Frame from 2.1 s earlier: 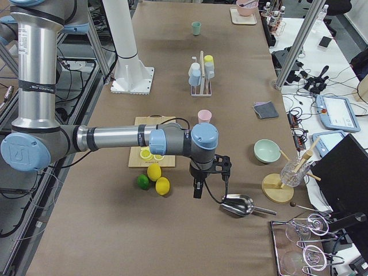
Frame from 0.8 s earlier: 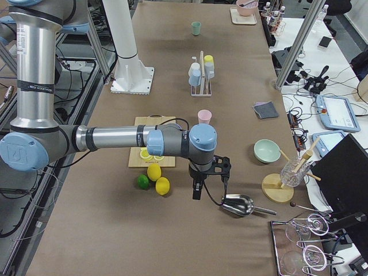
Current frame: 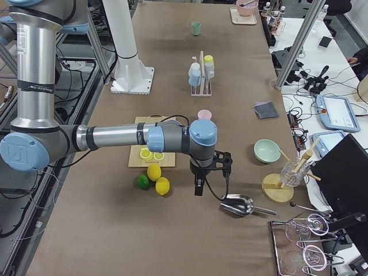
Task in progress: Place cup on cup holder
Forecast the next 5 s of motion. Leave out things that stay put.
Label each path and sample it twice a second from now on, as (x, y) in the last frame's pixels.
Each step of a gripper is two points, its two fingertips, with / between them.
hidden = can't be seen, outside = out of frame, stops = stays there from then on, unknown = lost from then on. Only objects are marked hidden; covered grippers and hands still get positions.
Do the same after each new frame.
robot's left gripper: outside outside outside outside outside outside/(224, 4) (226, 0)/(227, 8) (227, 1)/(228, 9) (225, 9)/(228, 16) (222, 18)/(224, 25) (215, 20)/(217, 27)
robot's right gripper: (200, 173)/(199, 192) (204, 164)/(203, 184) (219, 139)/(220, 156) (232, 121)/(233, 135) (235, 111)/(237, 123) (232, 112)/(234, 124) (223, 113)/(225, 125) (215, 113)/(215, 125) (211, 114)/(211, 126) (209, 117)/(209, 130) (209, 118)/(208, 130)

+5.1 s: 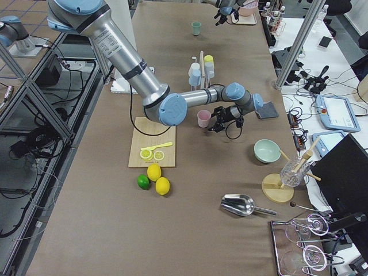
pink cup: (204, 118) (204, 118) (204, 118) (203, 118) (202, 118) (201, 118) (200, 117) (202, 115) (207, 110) (212, 105) (216, 104)
robot's left gripper: (215, 20)/(216, 27) (209, 23)/(210, 29) (206, 23)/(207, 29) (203, 24)/(204, 30) (201, 25)/(202, 31) (200, 26)/(201, 31) (199, 27)/(199, 32) stops
robot's right gripper: (209, 118)/(208, 130) (207, 117)/(207, 128) (205, 116)/(204, 128) (202, 116)/(201, 127) (201, 115)/(200, 127) (199, 115)/(198, 127) (198, 115)/(197, 126) (197, 116)/(196, 125) (200, 113)/(199, 121) (209, 106)/(207, 114) (216, 103)/(214, 112)

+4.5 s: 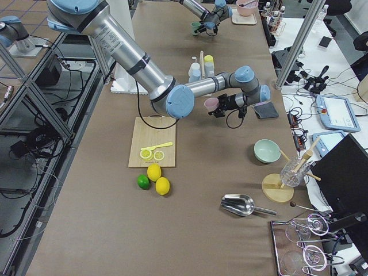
pink cup: (212, 105) (216, 104) (220, 103) (223, 102) (225, 101) (227, 101) (225, 103) (223, 104) (222, 103) (227, 102) (233, 100)
green cup: (196, 28) (199, 25) (202, 22) (210, 20) (222, 18) (234, 16) (236, 21) (239, 25) (242, 23) (239, 26) (234, 29)
robot's left gripper: (194, 29)/(195, 34) (197, 28)/(197, 32) (204, 23)/(204, 26) (213, 21)/(213, 23) (225, 23)/(226, 26) (234, 20)/(235, 22) (238, 22)/(239, 23) (241, 28)/(241, 30) (245, 26)/(245, 25) (242, 30)/(242, 28) (237, 34)/(235, 31)
robot's right gripper: (209, 106)/(207, 114) (216, 103)/(214, 112) (222, 101)/(221, 111) (226, 98)/(227, 109) (227, 98)/(228, 108) (226, 99)/(227, 109) (224, 100)/(225, 111) (221, 103)/(222, 114) (220, 102)/(221, 112) (223, 99)/(225, 109) (234, 100)/(238, 110)

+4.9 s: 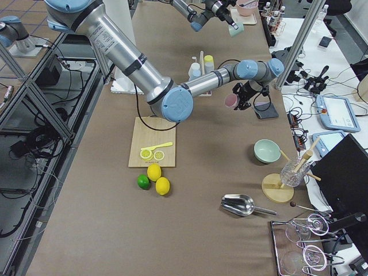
pink cup: (232, 101) (237, 97) (242, 93) (243, 85) (240, 76) (238, 70) (227, 67) hidden hidden hidden hidden
green cup: (236, 29) (223, 32) (211, 36) (203, 39) (201, 42) (198, 44) (197, 46) (197, 49) (199, 50) (200, 52) (198, 55)
robot's left gripper: (238, 33)/(236, 31) (229, 37)/(225, 35) (216, 38)/(211, 36) (208, 42)/(202, 40) (205, 45)/(200, 44) (203, 47)/(198, 46) (201, 49)/(196, 49) (202, 50)/(198, 50) (204, 52)/(200, 53) stops
robot's right gripper: (232, 100)/(237, 110) (243, 100)/(250, 109) (245, 95)/(253, 103) (242, 84)/(251, 91) (238, 78)/(247, 84) (235, 69)/(244, 75) (227, 60)/(235, 67) (217, 60)/(225, 67) stops

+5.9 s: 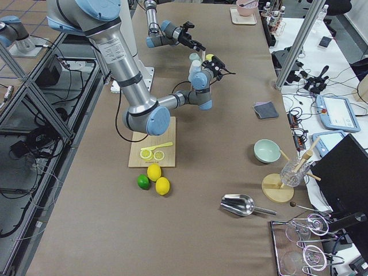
robot's left gripper: (206, 51)/(200, 52) (207, 50)/(202, 50) (211, 46)/(206, 47) (219, 41)/(214, 43) (226, 35)/(222, 38) (234, 25)/(232, 30) (235, 19)/(235, 24) (232, 15)/(233, 22) (226, 8)/(226, 16) (216, 3)/(215, 10) outside/(204, 4)
robot's right gripper: (213, 64)/(220, 71) (212, 62)/(222, 72) (217, 59)/(228, 68) (232, 55)/(243, 65) (249, 67)/(258, 80) (250, 74)/(257, 87) (238, 97)/(247, 108) (225, 139)/(233, 152) (214, 172)/(216, 191) (211, 176)/(211, 196) (207, 172)/(206, 192)

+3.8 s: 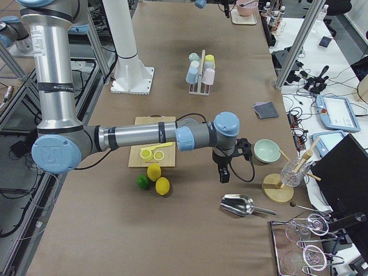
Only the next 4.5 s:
robot's left gripper: (229, 11)/(229, 19) (220, 4)/(220, 12) outside/(208, 7) outside/(199, 1) outside outside outside/(196, 2) outside/(196, 2) outside outside
robot's right gripper: (218, 161)/(223, 179) (211, 177)/(211, 197) (209, 172)/(209, 192) (205, 173)/(204, 193) stops

